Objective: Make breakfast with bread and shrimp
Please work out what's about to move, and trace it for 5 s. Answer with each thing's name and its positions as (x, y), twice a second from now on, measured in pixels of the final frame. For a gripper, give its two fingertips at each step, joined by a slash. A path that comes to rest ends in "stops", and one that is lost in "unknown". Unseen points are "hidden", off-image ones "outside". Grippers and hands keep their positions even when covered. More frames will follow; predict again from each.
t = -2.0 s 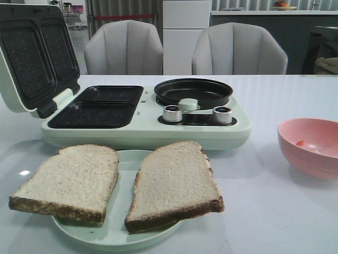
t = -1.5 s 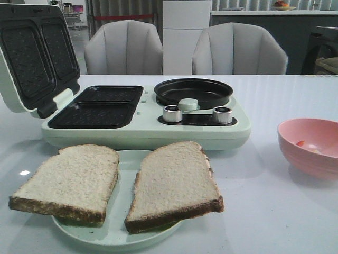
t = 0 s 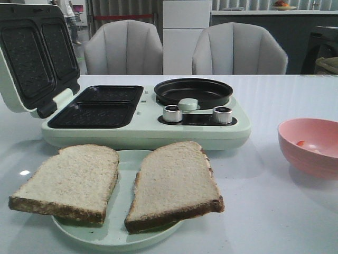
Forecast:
bread slice: (68, 183) (68, 183) (68, 183) (68, 183) (68, 182) (70, 180) (71, 167) (75, 101) (95, 24) (114, 48) (115, 72)
robot's left gripper: outside outside outside outside (30, 150)/(25, 212) (40, 156)/(35, 201) (38, 169)/(36, 187) (2, 48)/(8, 63) outside (79, 11)/(84, 21) (86, 53)/(89, 61)

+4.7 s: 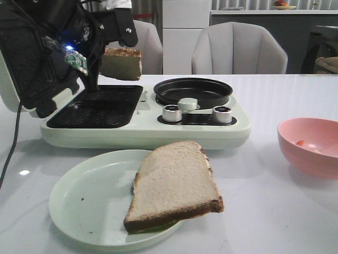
bread slice: (118, 63) (113, 77) (113, 87) (114, 89) stops
bread slice: (174, 186) (174, 186) (174, 186) (174, 186) (174, 186) (174, 186) (174, 186) (174, 186) (173, 187) (160, 118) (130, 58)
robot's left gripper: (86, 32)/(89, 41) (84, 53)/(88, 63) (80, 45)/(90, 70) (43, 14)/(64, 45) (25, 17)/(59, 41) outside outside stops
robot's right gripper: outside outside outside outside outside outside outside (201, 161)/(235, 182) (190, 178)/(210, 190) (186, 144)/(201, 154) (147, 31)/(160, 43)

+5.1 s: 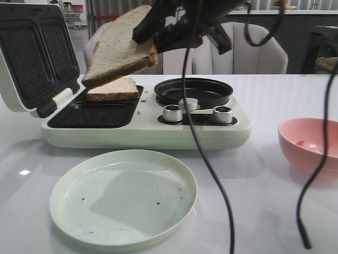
bread slice: (121, 49) (94, 81) (97, 104) stops
mint green sandwich maker lid: (35, 59) (35, 59) (35, 59) (35, 59) (35, 59) (35, 59) (35, 59) (35, 59) (41, 59) (67, 68) (94, 85)
robot's left gripper: outside outside outside outside outside outside outside outside outside (24, 4)/(29, 1) outside
robot's right gripper: (136, 36)/(149, 47) (101, 78)/(113, 87) (110, 60)/(133, 71) (208, 10)/(235, 13) outside outside stops

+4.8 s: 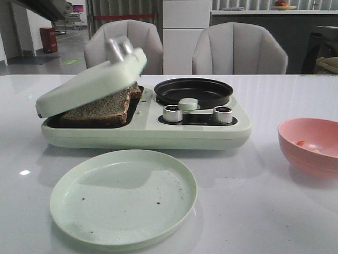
pink bowl: (316, 148) (316, 148) (316, 148) (316, 148) (314, 146) (310, 144) (307, 142) (271, 114) (215, 69) (196, 47) (200, 22)
shrimp: (316, 153) (316, 153) (316, 153) (316, 153) (315, 153) (314, 152) (312, 151) (280, 126) (229, 87) (210, 69) (203, 51)
shrimp: (302, 147) (302, 147) (302, 147) (302, 147) (301, 147) (299, 147) (297, 147) (263, 123) (209, 85) (195, 66) (198, 45)
robot's right gripper: outside outside outside outside outside outside outside (330, 67)/outside (228, 19)/(237, 17) (212, 19)/(219, 12) outside

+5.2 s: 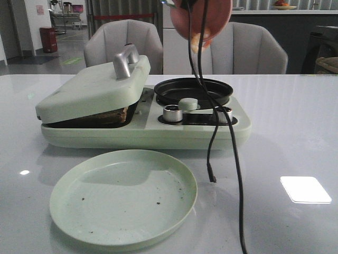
pink bowl: (201, 12) (197, 4) (198, 2) (199, 1) (199, 1) (198, 2) (193, 1) hidden hidden hidden (257, 35)
shrimp: (201, 44) (201, 30) (202, 25) (205, 22) (196, 46) (181, 90) (178, 99) (178, 99) (178, 99) (175, 98) (172, 97)
shrimp: (200, 37) (198, 22) (199, 16) (199, 13) (198, 14) (195, 18) (190, 16) (184, 10) (176, 3) (170, 43) (164, 82)

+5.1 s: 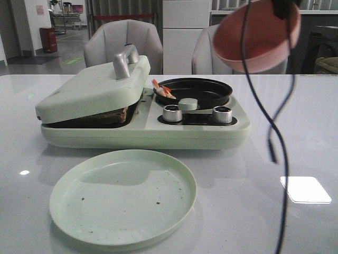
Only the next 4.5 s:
pink bowl: (257, 35) (293, 98) (322, 146) stops
robot's right gripper: (289, 4)/outside outside outside outside outside outside stops

